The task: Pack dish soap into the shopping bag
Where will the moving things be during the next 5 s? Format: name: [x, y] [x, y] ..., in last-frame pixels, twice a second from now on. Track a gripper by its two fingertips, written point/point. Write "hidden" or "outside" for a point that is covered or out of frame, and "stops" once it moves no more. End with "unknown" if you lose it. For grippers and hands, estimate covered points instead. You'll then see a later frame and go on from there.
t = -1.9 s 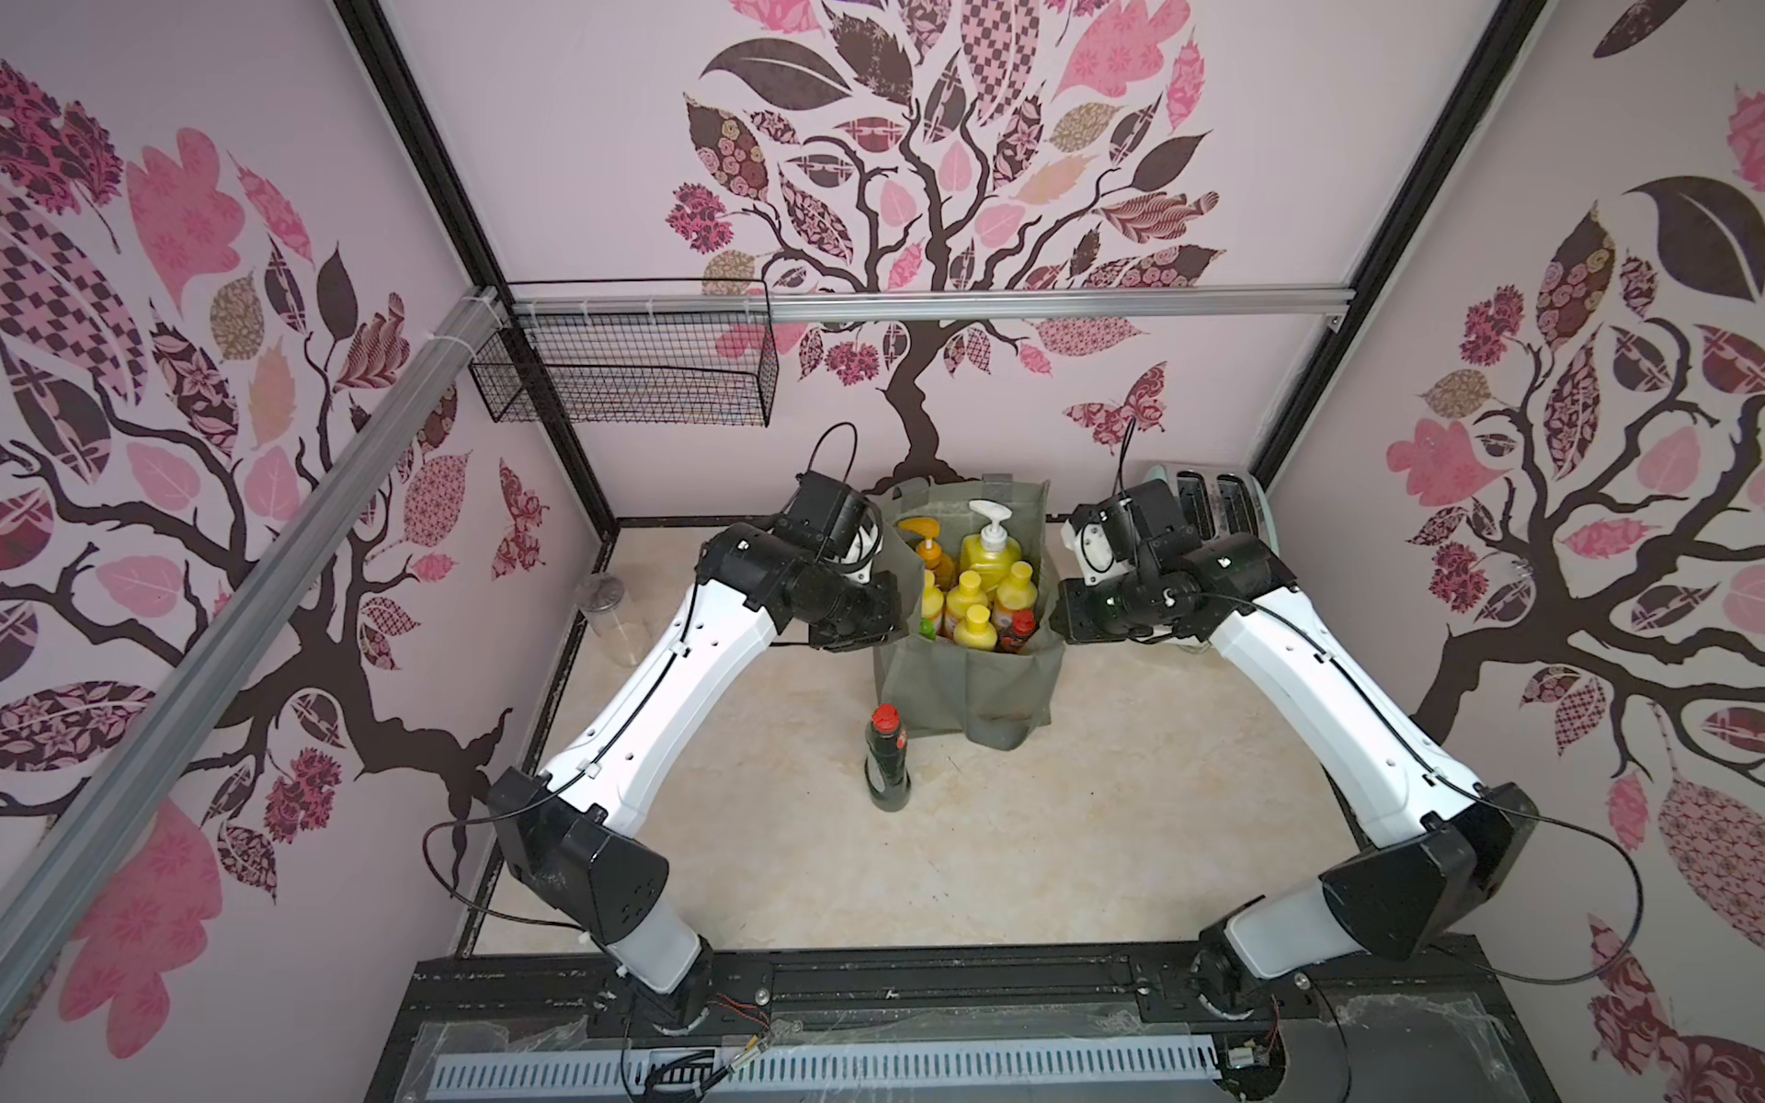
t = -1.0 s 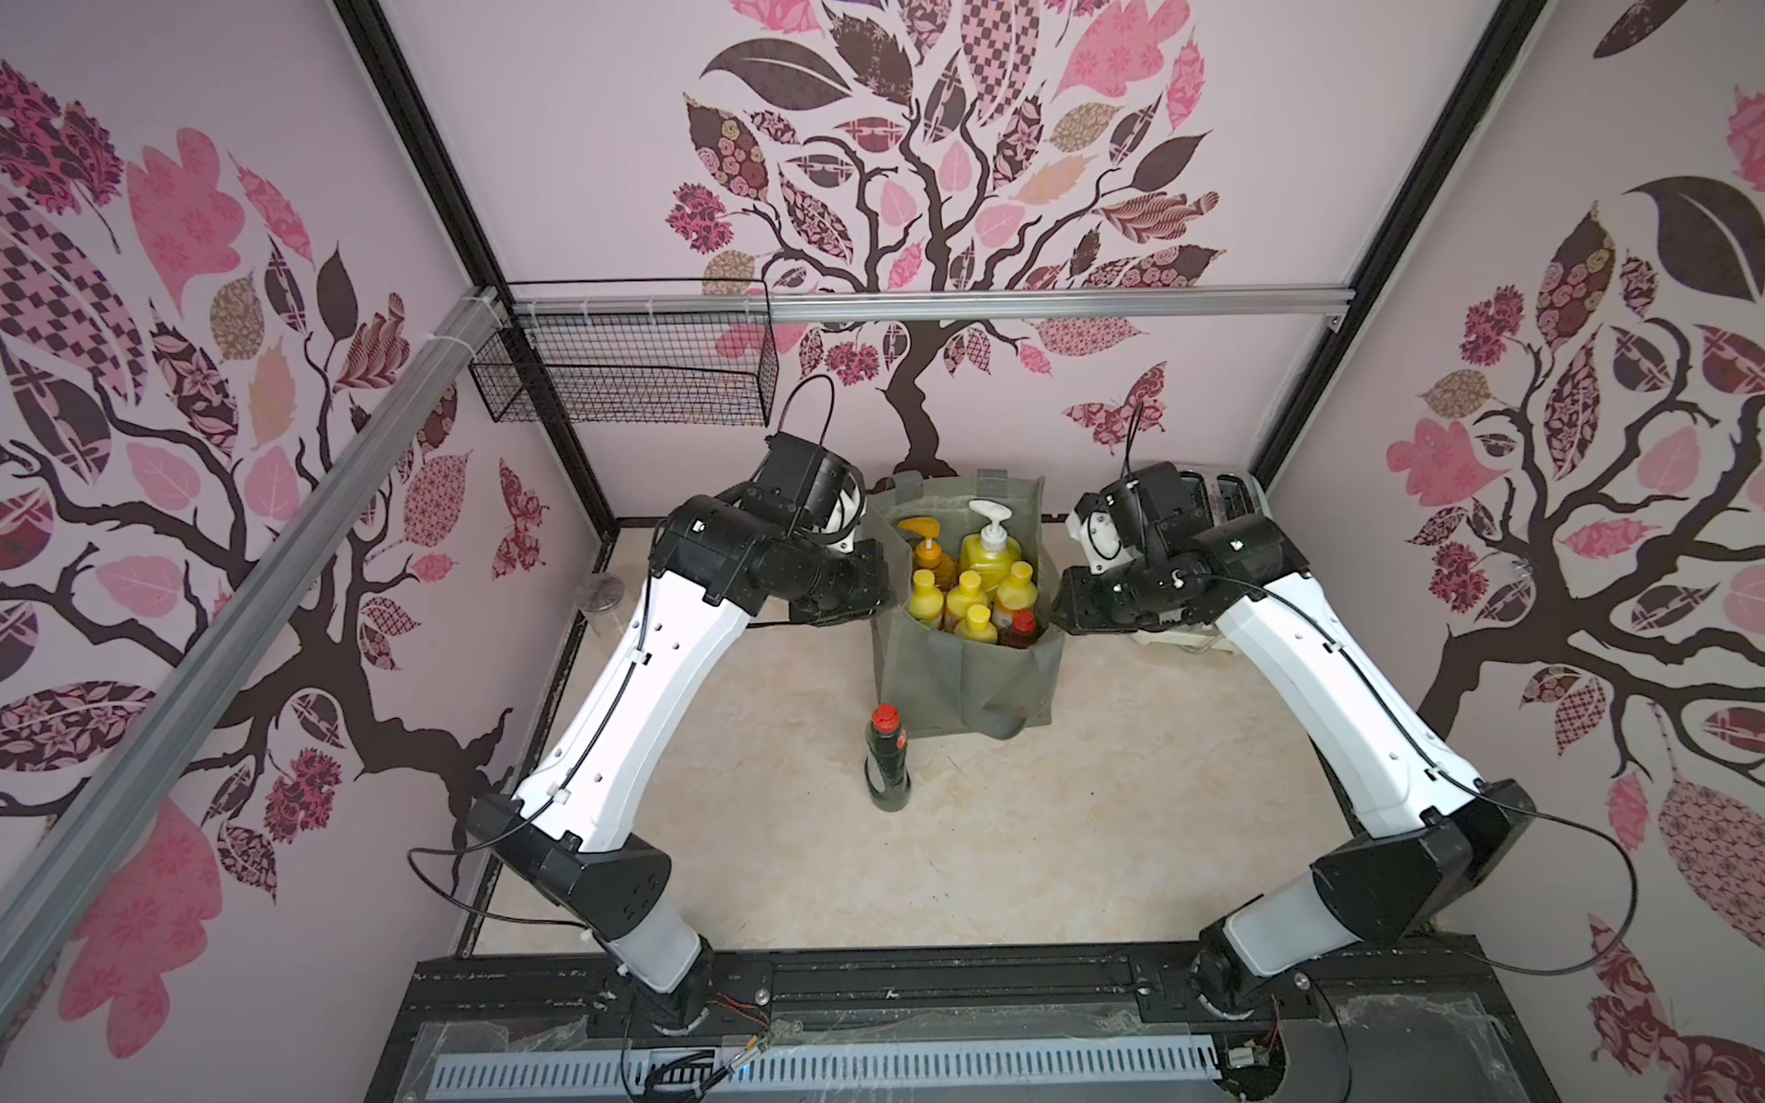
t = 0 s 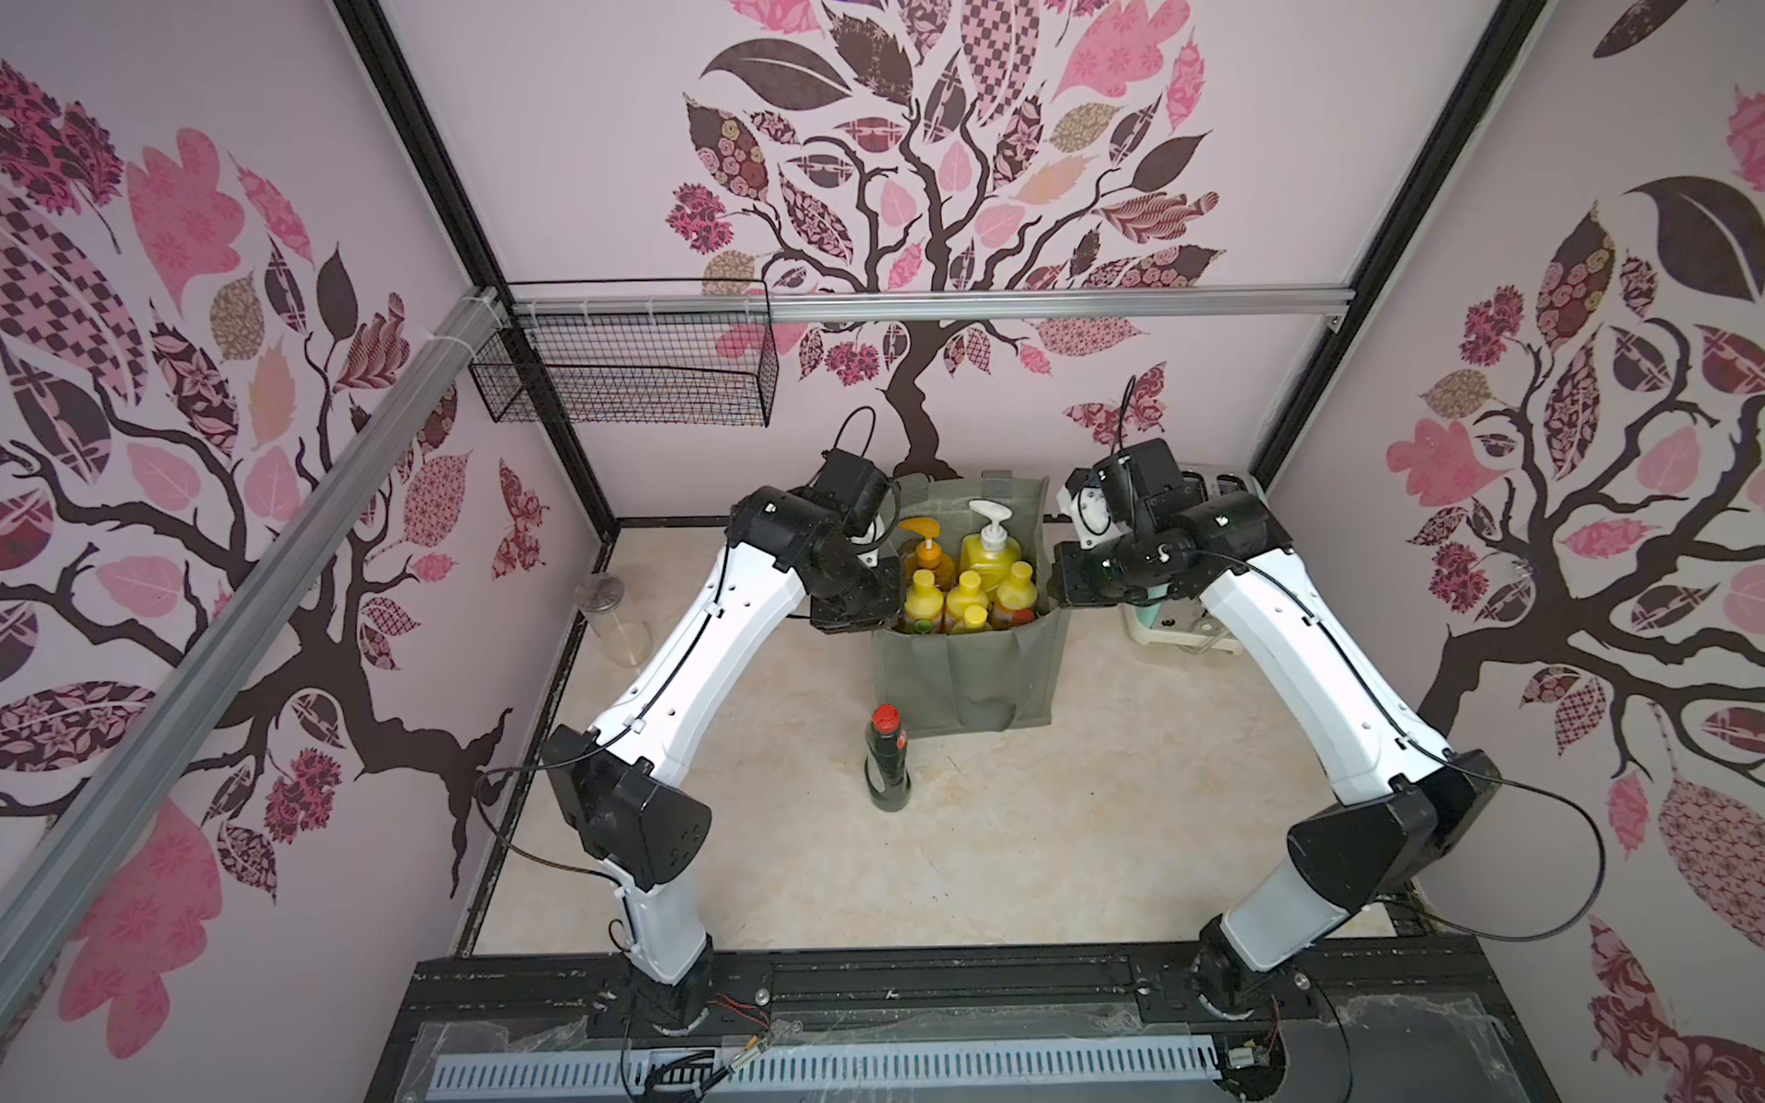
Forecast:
robot's left gripper: [887, 620]/[890, 620] [881, 617]/[884, 617] [859, 591]/[892, 585] [812, 625]/[866, 617] [832, 599]/[895, 584] [818, 677]/[881, 666] [833, 697]/[896, 691] [832, 679]/[895, 672] [780, 619]/[845, 604] [771, 676]/[832, 667] [761, 672]/[820, 664]
robot's right gripper: [1048, 584]/[1053, 584] [1058, 581]/[1059, 581] [1051, 560]/[1089, 557] [1048, 594]/[1082, 588] [1044, 591]/[1075, 586] [1041, 599]/[1076, 594] [1026, 680]/[1060, 672] [1011, 688]/[1041, 674] [977, 727]/[1004, 709] [990, 755]/[1016, 732] [988, 785]/[1012, 760]

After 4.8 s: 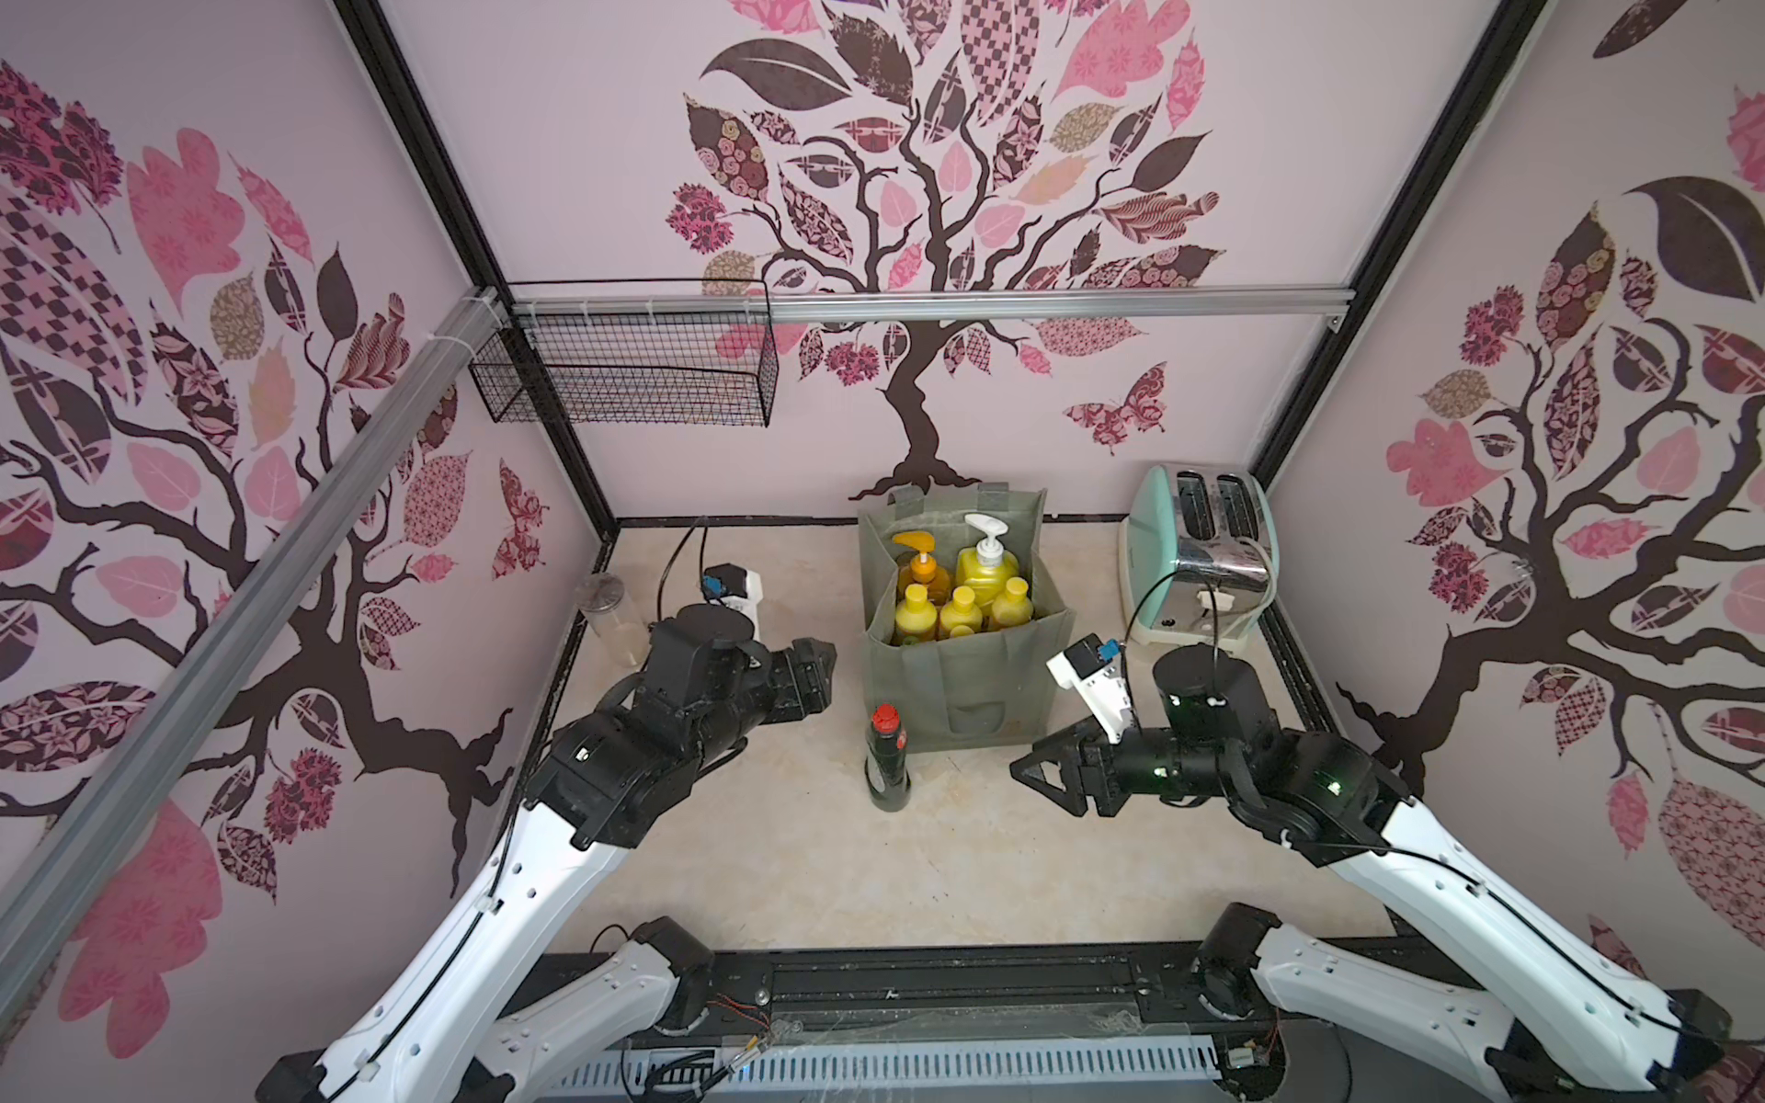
green dish soap bottle with red cap: [885, 761] [885, 761] [885, 761] [885, 761] [885, 761] [889, 775] [893, 791] [925, 705] [956, 618] [920, 551] [887, 539]
robot's left gripper: [775, 661]/[836, 653] [755, 694]/[812, 686] [731, 713]/[789, 707] [743, 700]/[799, 696] [748, 699]/[803, 696] [752, 688]/[807, 685] [783, 605]/[855, 601] [855, 628]/[878, 629] [866, 646]/[868, 646] stops
robot's right gripper: [1010, 771]/[1030, 748] [943, 805]/[970, 777] [894, 765]/[917, 742] [864, 753]/[903, 724] [863, 731]/[894, 711] [851, 727]/[876, 710] [885, 745]/[907, 726] [992, 685]/[1012, 665] [996, 571]/[1020, 554] [932, 470]/[957, 461] [884, 464]/[908, 456]

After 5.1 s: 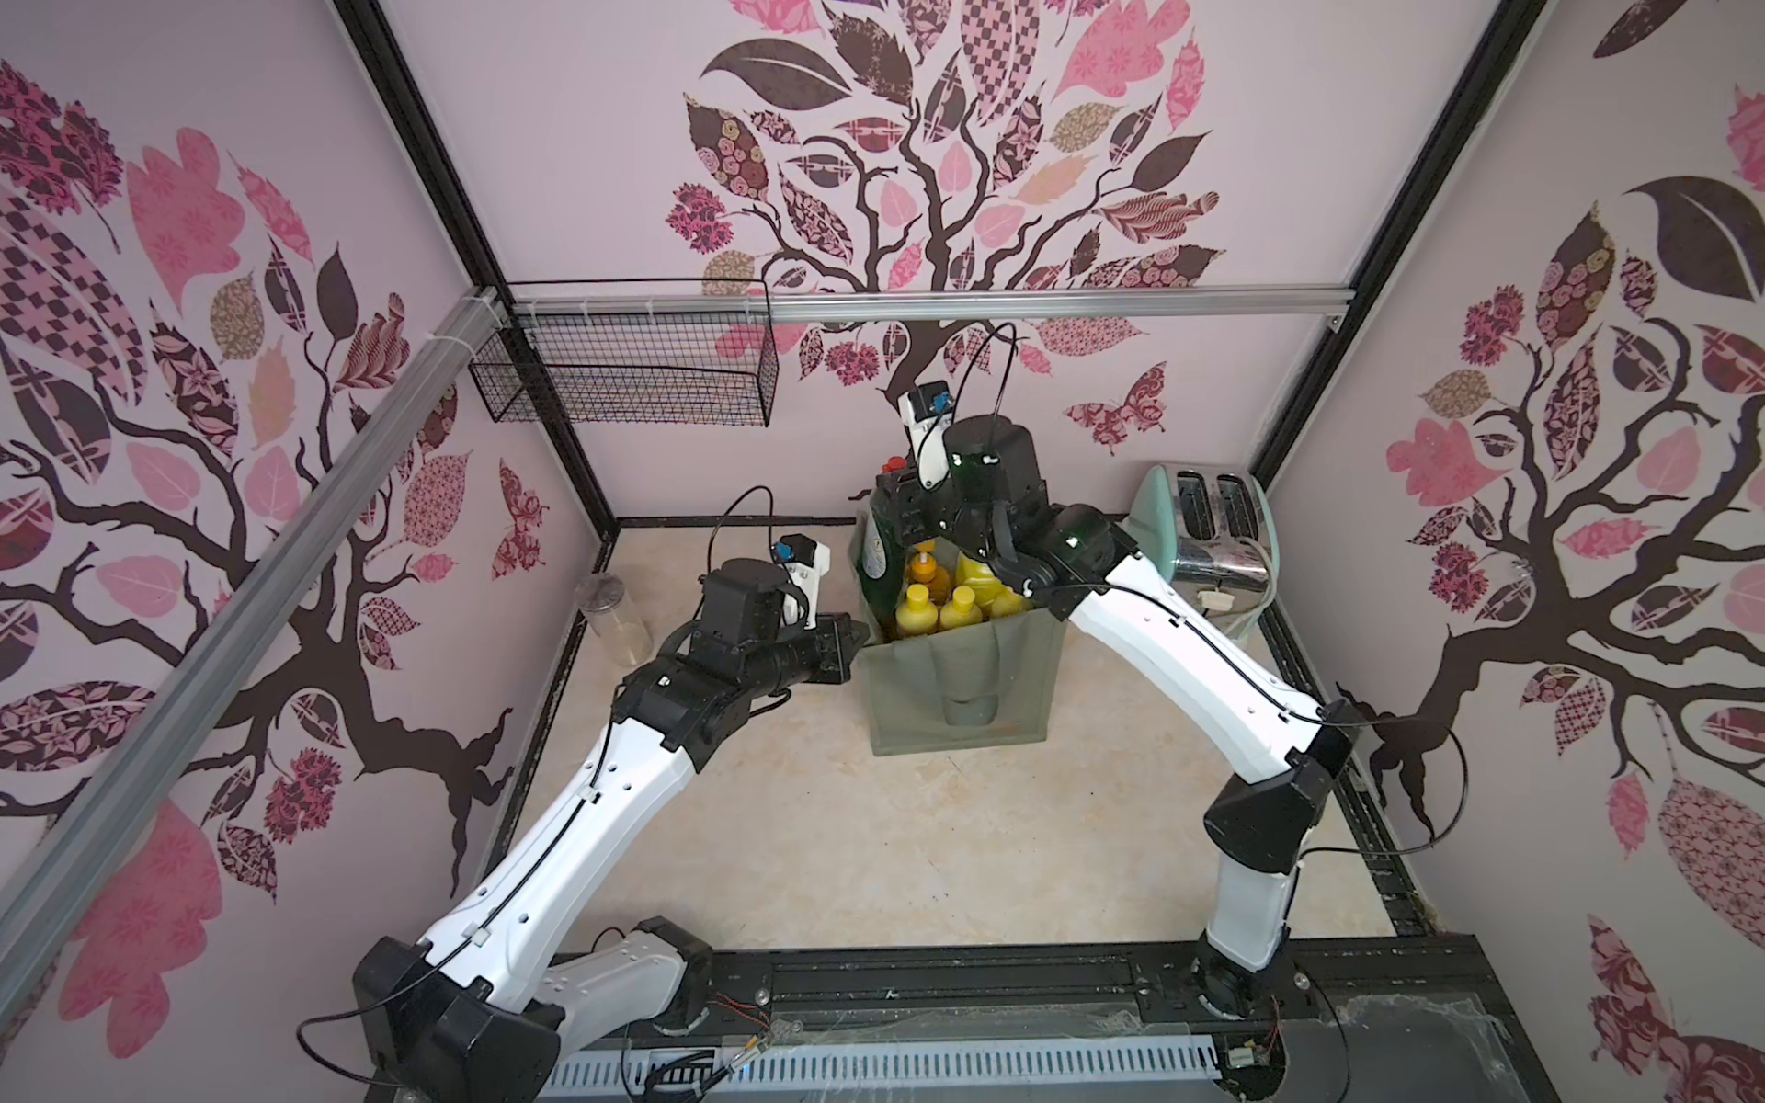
green dish soap bottle with red cap: [882, 538] [887, 549] [890, 544] [889, 565] [888, 613] hidden [891, 656] stops
robot's left gripper: [864, 631]/[866, 631] [866, 627]/[868, 627] [867, 626]/[869, 626] [866, 626]/[868, 626] [868, 626]/[869, 626] [867, 628]/[869, 628] [867, 624]/[868, 624] [822, 568]/[880, 571] [817, 535]/[888, 533] [840, 537]/[898, 534] [882, 546]/[886, 546]
robot's right gripper: [885, 470]/[909, 462] [895, 489]/[918, 483] [894, 478]/[917, 475] [884, 499]/[908, 496] [879, 552]/[901, 545] [872, 568]/[893, 561] [871, 564]/[914, 551] [956, 484]/[1029, 463] [1034, 531]/[1098, 520] [1022, 547]/[1071, 538] [1043, 548]/[1044, 548]

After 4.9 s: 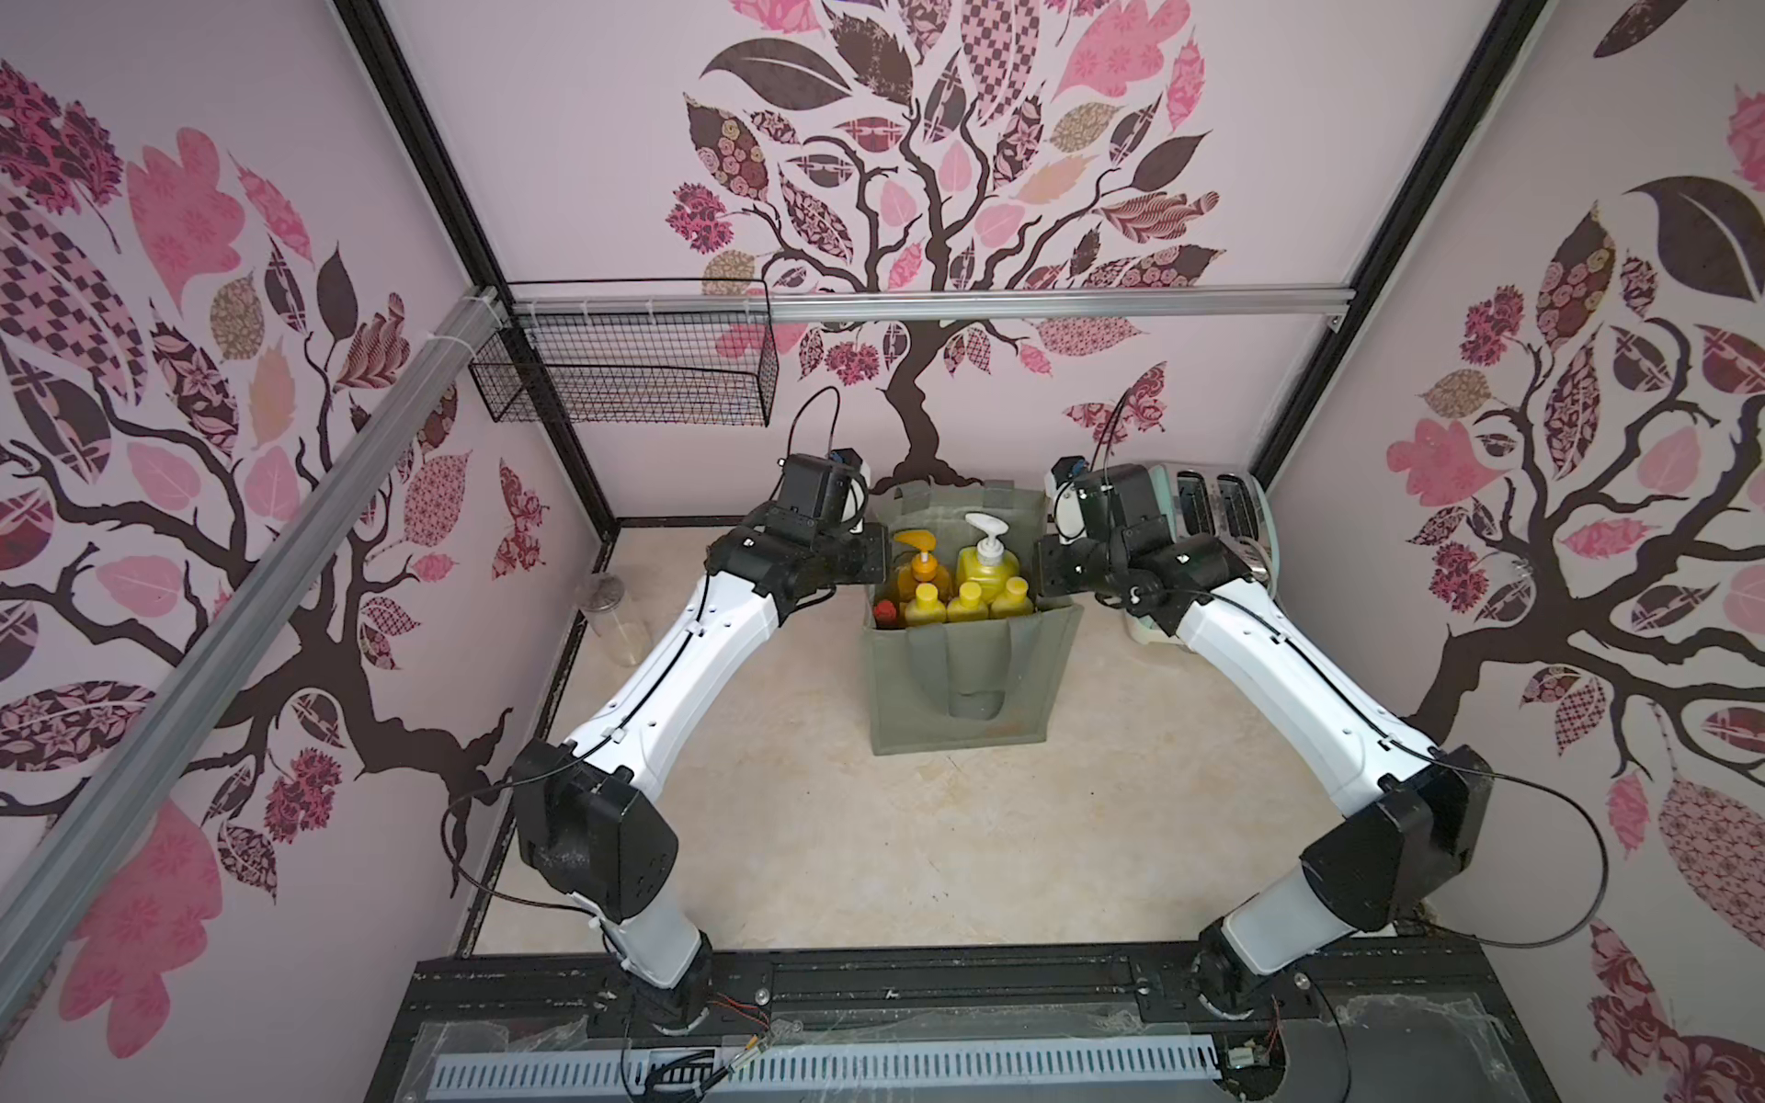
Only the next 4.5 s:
robot's left gripper: [879, 549]/[887, 549] [882, 538]/[884, 538] [881, 539]/[884, 539] [888, 540]/[890, 541] [863, 545]/[865, 545] [863, 547]/[865, 547] [793, 491]/[857, 496] [674, 679]/[741, 668] [658, 695]/[734, 684] [641, 698]/[710, 682]
robot's right gripper: [1038, 550]/[1046, 548] [1051, 549]/[1051, 549] [1053, 554]/[1054, 554] [1066, 570]/[1067, 570] [1053, 557]/[1054, 557] [1059, 563]/[1060, 562] [1074, 521]/[1148, 509] [1111, 644]/[1188, 640] [1129, 670]/[1203, 669] [1142, 674]/[1209, 681]

